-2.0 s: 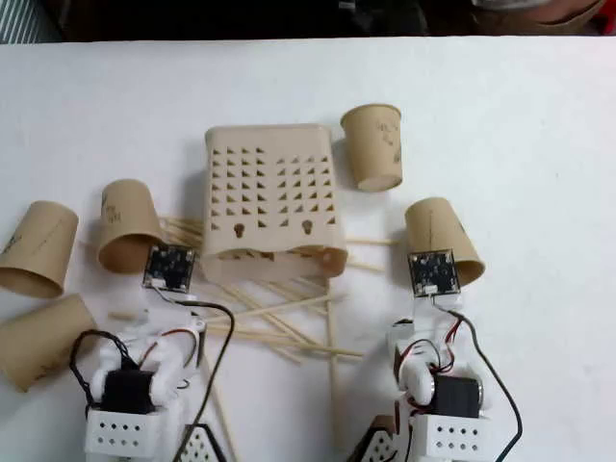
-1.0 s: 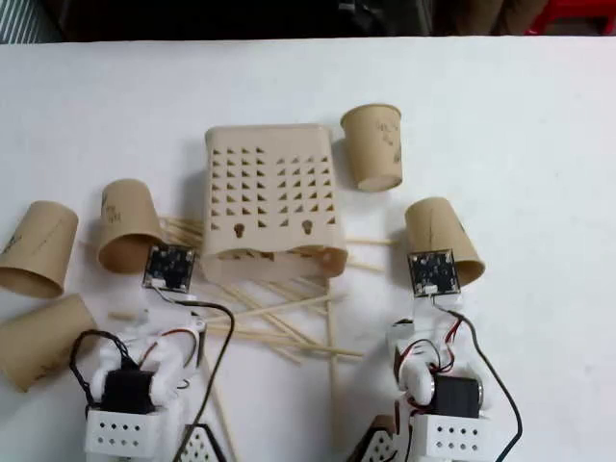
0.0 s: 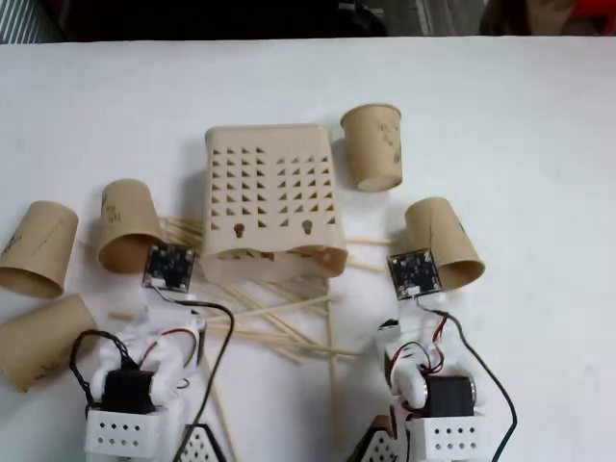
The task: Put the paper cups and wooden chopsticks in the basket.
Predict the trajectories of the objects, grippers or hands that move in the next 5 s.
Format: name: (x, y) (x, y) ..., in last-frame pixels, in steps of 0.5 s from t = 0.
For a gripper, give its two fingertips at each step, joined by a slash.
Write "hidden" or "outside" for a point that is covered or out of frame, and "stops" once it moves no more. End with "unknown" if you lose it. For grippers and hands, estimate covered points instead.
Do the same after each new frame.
beige plastic basket: (272, 202) (272, 202) (272, 202) (272, 202) (263, 195) (259, 193) (261, 186) (257, 177) (251, 187) (255, 177) (253, 149)
left gripper: (164, 313)/(177, 315) (155, 311)/(169, 312) (147, 309)/(161, 310) (142, 308)/(156, 308) stops
right gripper: (401, 316)/(416, 313) (372, 297)/(401, 281) (343, 278)/(386, 250) (324, 259)/(369, 222) (322, 230)/(342, 211) (316, 187)/(328, 180) (327, 161)/(339, 156) (326, 147)/(337, 143) (322, 163)/(334, 160) (326, 154)/(342, 150) (317, 125)/(344, 120)

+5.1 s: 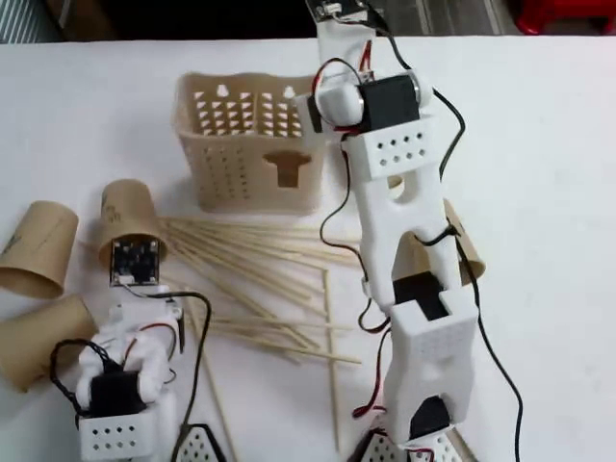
brown paper cup: (442, 243) (442, 243) (442, 243) (438, 244) (449, 247) (423, 189) (356, 118) (313, 100) (291, 117) stops
right gripper: (316, 119)/(345, 114) (394, 156)/(428, 144) (447, 248)/(474, 214) (449, 270)/(466, 255) (468, 258)/(479, 250) (449, 187)/(462, 181) (389, 115)/(403, 110) (346, 94)/(360, 89) (318, 105)/(334, 101) (361, 122)/(405, 117) (363, 139)/(417, 130)

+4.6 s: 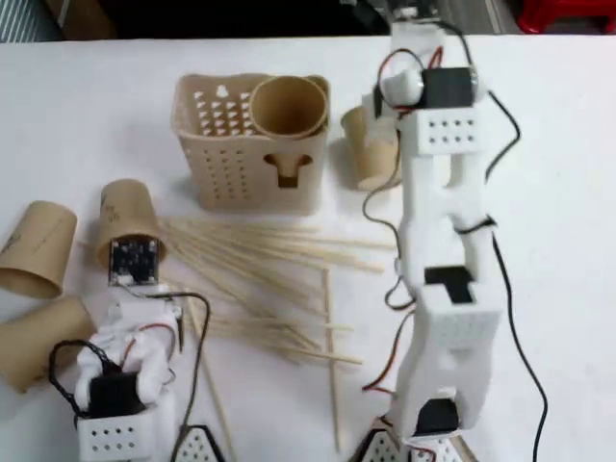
brown paper cup: (373, 146) (375, 145) (377, 144) (400, 119) (423, 95) (410, 72) (302, 59) (281, 76) (284, 89) (287, 70) (281, 53)
right gripper: (373, 125)/(423, 120) (360, 142)/(416, 132) (346, 159)/(408, 144) (373, 137)/(428, 128) (399, 115)/(448, 111) (385, 97)/(439, 92) (288, 93)/(342, 74) (266, 110)/(323, 85) (265, 130)/(327, 100) (263, 121)/(331, 84) (262, 101)/(339, 65)

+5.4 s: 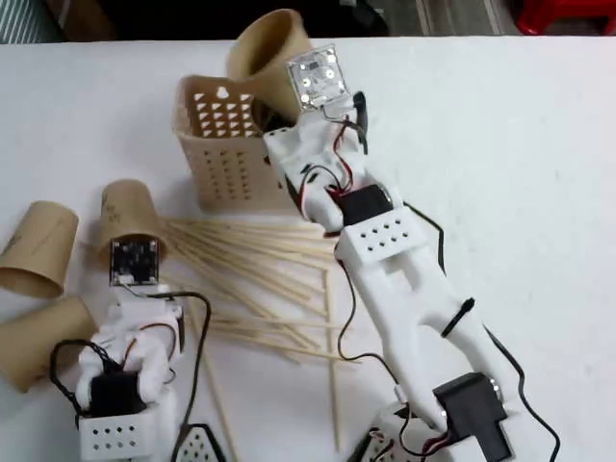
brown paper cup: (279, 65) (261, 79) (273, 94) (285, 109) stops
brown paper cup: (130, 227) (130, 227) (130, 227) (130, 227) (130, 227) (130, 227) (130, 227) (124, 216) (109, 187) (140, 119) (247, 95)
left gripper: (142, 308)/(156, 308) (142, 308)/(156, 308) (127, 309)/(141, 308) (112, 311)/(125, 308) (86, 318)/(103, 317) (64, 281)/(90, 290) (83, 248)/(112, 266) (86, 233)/(106, 244) (73, 208)/(85, 212) (95, 147)/(107, 151) (195, 117)/(208, 123)
right gripper: (269, 115)/(360, 94) (254, 120)/(343, 94) (241, 161)/(327, 120) (228, 202)/(312, 146) (290, 234)/(364, 180) (371, 233)/(426, 215) (401, 231)/(448, 226) (404, 232)/(450, 228) stops

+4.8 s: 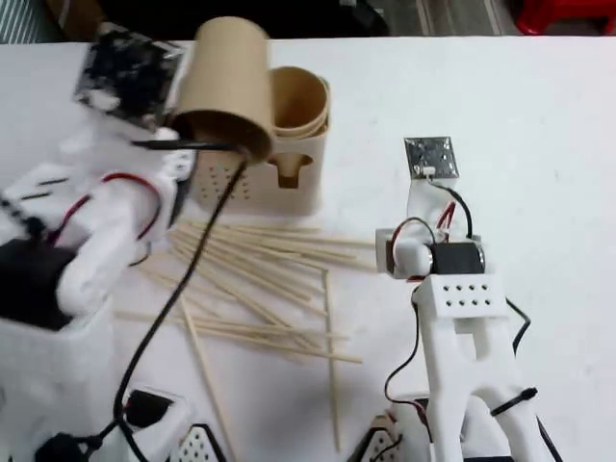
brown paper cup: (226, 91) (277, 100) (280, 102) (284, 103) stops
brown paper cup: hidden (38, 249) (38, 249) (38, 249) (38, 249) (38, 249) (38, 249) (38, 249) (38, 249) (22, 235) (16, 175)
left gripper: (170, 123)/(184, 129) (231, 108)/(244, 114) (235, 100)/(252, 106) (239, 92)/(260, 99) (243, 85)/(268, 91) (109, 107)/(157, 101) (23, 192)/(88, 186) (8, 223)/(77, 225) (5, 238)/(77, 249) (2, 239)/(58, 237) (0, 190)/(50, 189)

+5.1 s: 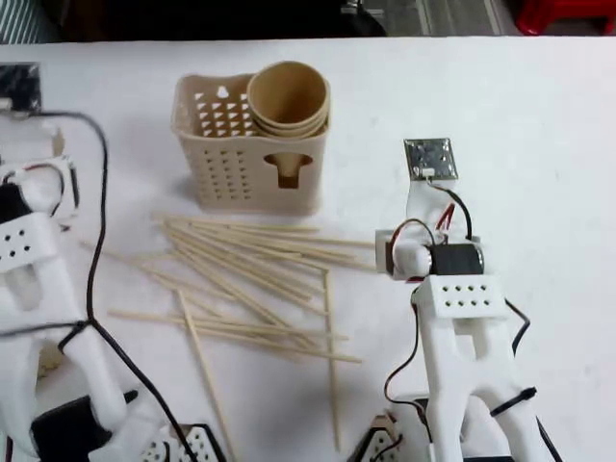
brown paper cup: (16, 157) (142, 68) (233, 75) (285, 89) (288, 99) stops
brown paper cup: (42, 341) (42, 341) (42, 341) (42, 341) (42, 341) (42, 341) (42, 341) (42, 341) (42, 340) (42, 334) (52, 319)
left gripper: (0, 173)/(50, 175) (120, 79)/(158, 109) (211, 67)/(239, 109) (235, 67)/(271, 111) (235, 62)/(274, 108) (92, 119)/(149, 159) (26, 258)/(85, 245) (7, 359)/(58, 308) (14, 377)/(50, 329) (19, 369)/(49, 325) (25, 347)/(55, 306)

